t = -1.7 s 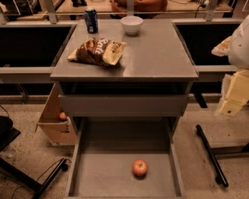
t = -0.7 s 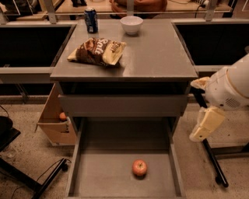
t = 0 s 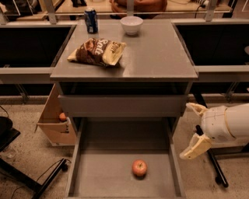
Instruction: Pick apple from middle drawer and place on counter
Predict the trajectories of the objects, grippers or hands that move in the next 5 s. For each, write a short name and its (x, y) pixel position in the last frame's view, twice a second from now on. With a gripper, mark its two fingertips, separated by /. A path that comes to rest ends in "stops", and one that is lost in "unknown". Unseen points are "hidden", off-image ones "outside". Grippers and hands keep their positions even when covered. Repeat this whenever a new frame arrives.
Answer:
white gripper with yellow fingers: (187, 105)/(181, 156) (186, 105)/(179, 156) (179, 114)/(172, 163) (170, 126)/(164, 170) (165, 132)/(160, 175) (155, 137)/(152, 178) (146, 143)/(143, 182) (143, 148)/(142, 181) (139, 157)/(138, 174) (136, 157)/(135, 175) (136, 158)/(135, 176)

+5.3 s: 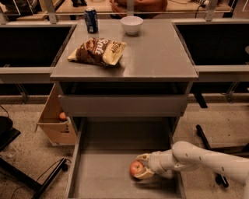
red apple: (137, 169) (137, 171) (137, 171) (138, 170) (141, 168) (144, 165) (154, 145) (170, 109) (184, 80) (181, 60) (169, 50)
white gripper with yellow fingers: (136, 158)/(135, 176) (136, 151)/(136, 188) (135, 152)/(134, 187) (134, 155)/(134, 183) (136, 155)/(137, 179) (139, 155)/(140, 175) (148, 136)/(149, 156) (163, 100)/(164, 120) (177, 70)/(177, 90) (173, 51)/(171, 67) (162, 42)/(159, 55)

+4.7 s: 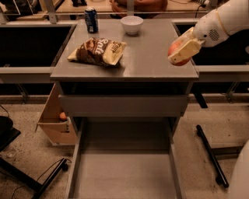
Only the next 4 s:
red apple: (179, 54) (164, 48) (153, 51) (147, 56) stops
white gripper with yellow fingers: (172, 45)/(169, 60) (158, 40)/(154, 52) (147, 44)/(142, 54) (141, 50)/(137, 59) (141, 50)/(137, 59) (141, 50)/(137, 59) (142, 45)/(136, 61) (142, 36)/(133, 58) (142, 21)/(132, 45)

